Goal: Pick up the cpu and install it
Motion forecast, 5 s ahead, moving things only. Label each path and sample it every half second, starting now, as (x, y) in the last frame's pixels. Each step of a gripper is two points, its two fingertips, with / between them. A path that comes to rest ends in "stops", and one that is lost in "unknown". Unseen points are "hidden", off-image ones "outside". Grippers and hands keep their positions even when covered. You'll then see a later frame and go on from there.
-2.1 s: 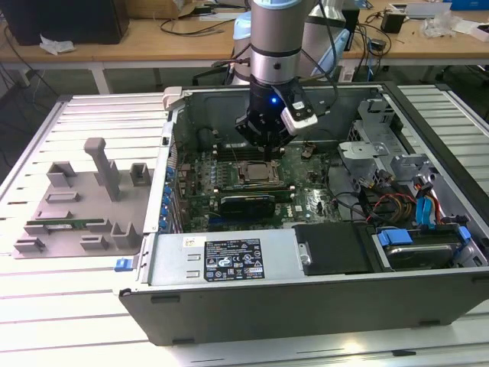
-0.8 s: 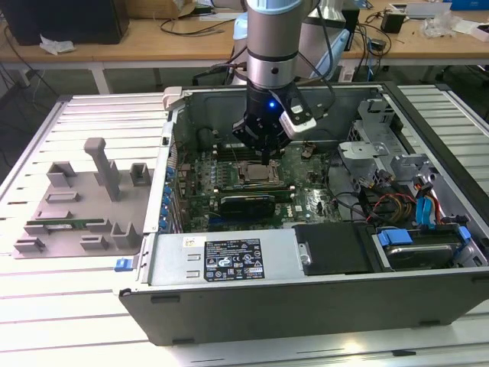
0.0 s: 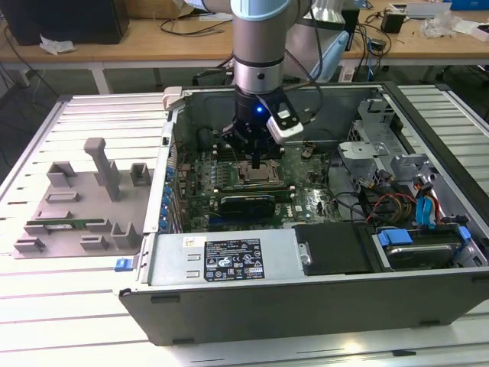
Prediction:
gripper: (256, 167)/(256, 167) (251, 168)/(251, 168) (247, 171)/(247, 171) (245, 173)/(245, 173) (245, 175)/(245, 175) (245, 175)/(244, 175) (245, 175)/(244, 175) (245, 175)/(245, 175) (245, 171)/(245, 171) stops

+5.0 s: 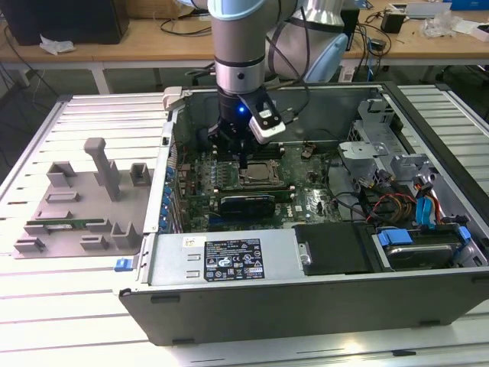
gripper: (244, 167)/(244, 167) (247, 167)/(246, 167) (256, 167)/(256, 167) (261, 167)/(261, 167) (261, 166)/(261, 166) (261, 166)/(261, 166) (261, 166)/(261, 166) (262, 161)/(261, 161) (262, 157)/(262, 157) (262, 157)/(262, 157) (253, 157)/(253, 157)

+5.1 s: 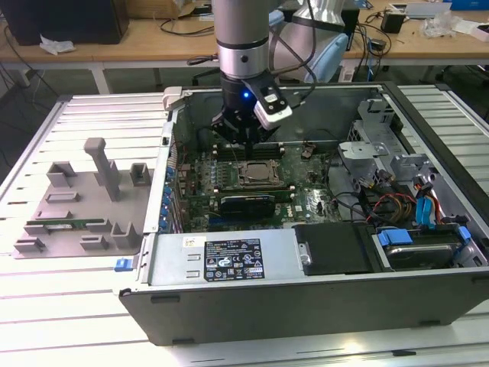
gripper: (251, 158)/(251, 158) (240, 158)/(240, 158) (233, 158)/(232, 158) (228, 158)/(228, 158) (228, 158)/(227, 158) (227, 155)/(226, 155) (225, 150)/(225, 150) (225, 145)/(224, 145) (225, 144)/(224, 144) (230, 144)/(229, 144) (238, 143)/(238, 143)

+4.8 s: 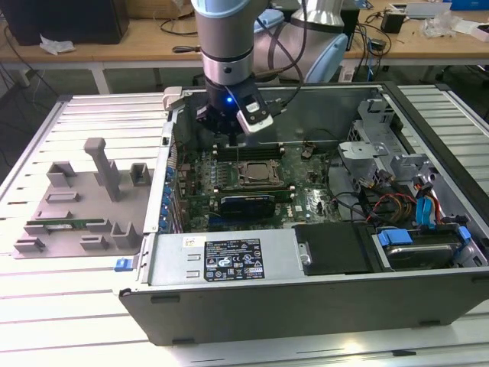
metal CPU socket lever: (238, 153) (246, 154) (251, 154) stops
gripper: (234, 143)/(234, 143) (244, 143)/(244, 143) (247, 144)/(246, 144) (250, 145)/(249, 145) (250, 149)/(250, 149) (251, 152)/(250, 152) (252, 153)/(251, 153) (253, 153)/(253, 153) (254, 153)/(254, 153) stops

